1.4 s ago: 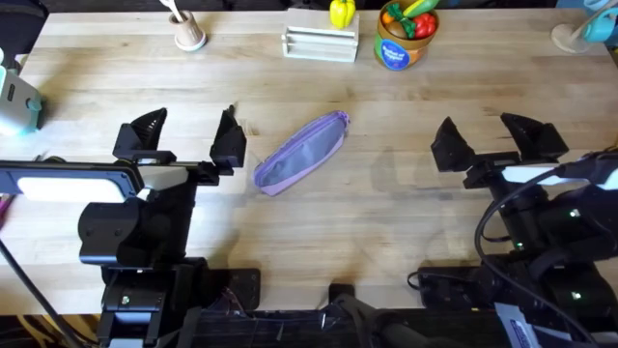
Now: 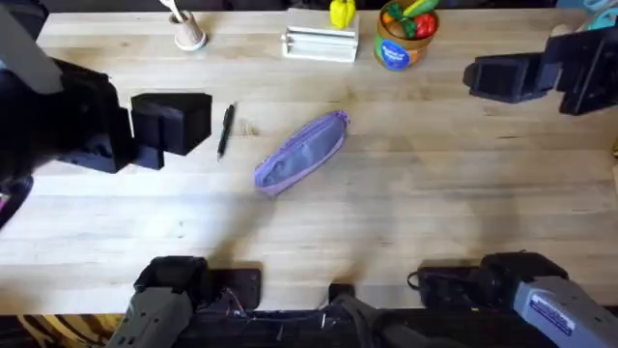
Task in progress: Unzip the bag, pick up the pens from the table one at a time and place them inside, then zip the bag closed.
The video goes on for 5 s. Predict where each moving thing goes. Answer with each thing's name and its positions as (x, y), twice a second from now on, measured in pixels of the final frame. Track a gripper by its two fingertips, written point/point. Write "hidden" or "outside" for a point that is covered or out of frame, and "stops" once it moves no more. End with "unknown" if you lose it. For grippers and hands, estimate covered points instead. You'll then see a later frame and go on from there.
robot's left gripper: (111, 74)/(194, 93) (181, 113)/(238, 141) (235, 138)/(280, 154) (246, 159)/(289, 175) (249, 152)/(292, 168) (254, 155)/(293, 174) (274, 164)/(275, 164) stops
robot's right gripper: (470, 69)/(529, 60) (465, 75)/(522, 61) (466, 71)/(524, 54) (466, 72)/(524, 54) (466, 71)/(524, 54) (466, 71)/(524, 54) (465, 72)/(524, 54) (410, 82)/(447, 61) (363, 113)/(377, 76) (355, 126)/(361, 90) (349, 132)/(346, 90)

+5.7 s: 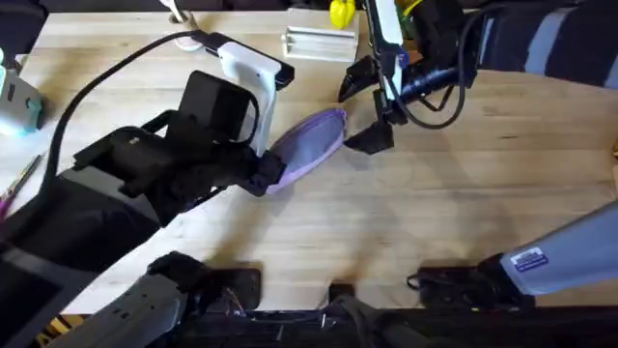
robot's right gripper: (343, 141)/(338, 102) (340, 123)/(339, 115) (338, 116)/(338, 116) (326, 109)/(326, 109) (336, 111)/(335, 91) (348, 135)/(345, 91) (337, 133)/(337, 104) (338, 118)/(338, 117) (323, 117)/(323, 117) (289, 149)/(289, 149) (280, 161)/(280, 161)

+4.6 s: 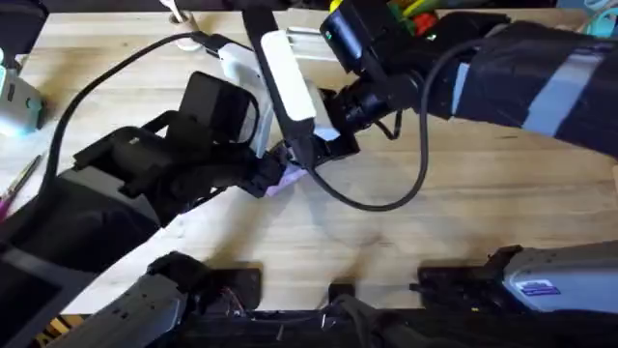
robot's left gripper: (274, 165)/(274, 165) (274, 165)/(274, 165) (274, 165)/(274, 165) (255, 155)/(294, 175) (245, 145)/(286, 172) (217, 145)/(264, 171) stops
robot's right gripper: (285, 155)/(285, 155) (282, 164)/(281, 159) (311, 171)/(297, 123) (326, 157)/(316, 108) (325, 138)/(323, 90) (316, 122)/(312, 67) (332, 117)/(305, 65) (326, 117)/(325, 117) (310, 135)/(309, 135) (303, 153)/(303, 153) (314, 169)/(287, 133)

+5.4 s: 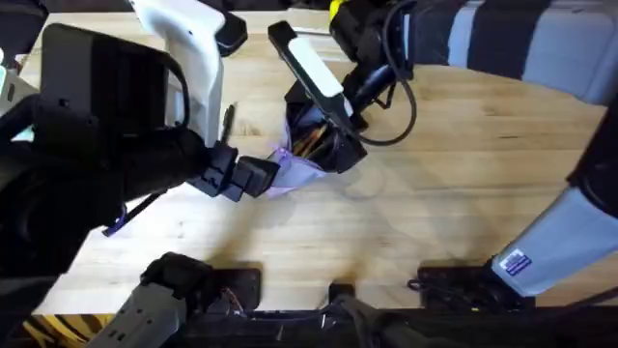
black pen: (226, 131) (226, 131) (226, 131) (226, 131) (225, 133) (243, 112) (298, 85) hidden hidden hidden hidden
robot's left gripper: (215, 133)/(263, 159) (196, 102)/(249, 117) (190, 107)/(237, 111) (205, 129)/(245, 130) (230, 126)/(230, 126) (233, 105)/(233, 105) (315, 70)/(315, 70) (330, 117)/(330, 117) (316, 147)/(316, 148) (301, 130)/(337, 155) (249, 116)/(297, 145)
robot's right gripper: (317, 167)/(292, 130) (350, 91)/(349, 37) (351, 78)/(360, 40) (350, 77)/(360, 41) (355, 73)/(369, 37) (444, 25)/outside (451, 42)/outside (451, 42)/outside (445, 42)/outside (444, 37)/outside (438, 40)/outside

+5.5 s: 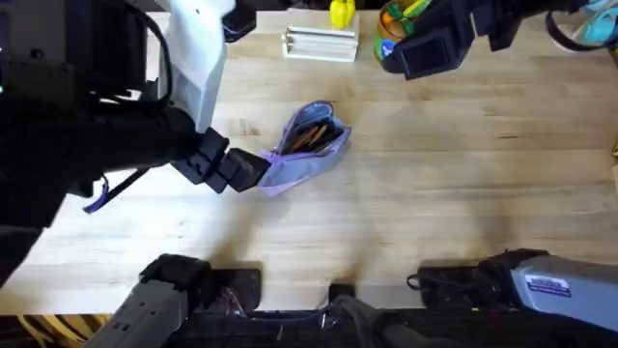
robot's left gripper: (214, 120)/(258, 154) (213, 140)/(245, 179) (214, 143)/(242, 180) (215, 149)/(244, 185) (218, 149)/(246, 186) (219, 150)/(246, 187) (220, 151)/(247, 188) (225, 148)/(252, 186) (238, 131)/(262, 169) (262, 131)/(279, 170) (271, 147)/(271, 148)
robot's right gripper: (382, 57)/(413, 23) (326, 94)/(351, 64) (266, 117)/(291, 93) (245, 154)/(269, 126) (255, 174)/(278, 150) (262, 177)/(276, 165) (269, 170)/(269, 170) (259, 140)/(259, 139) (260, 130)/(260, 130) (260, 130)/(260, 130) (269, 125)/(269, 125)

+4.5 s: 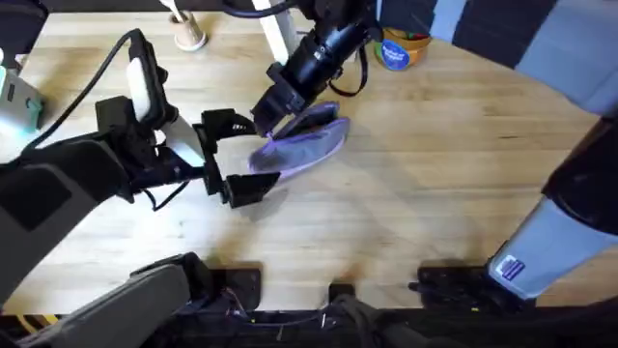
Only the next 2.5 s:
robot's left gripper: (262, 131)/(279, 170) (271, 147)/(271, 148) (272, 148)/(272, 148) (272, 149)/(272, 149) (270, 150)/(272, 155) (247, 102)/(269, 145)
robot's right gripper: (260, 130)/(260, 130) (269, 125)/(269, 125) (341, 81)/(341, 81) (350, 102)/(350, 102) (357, 58)/(389, 53) outside

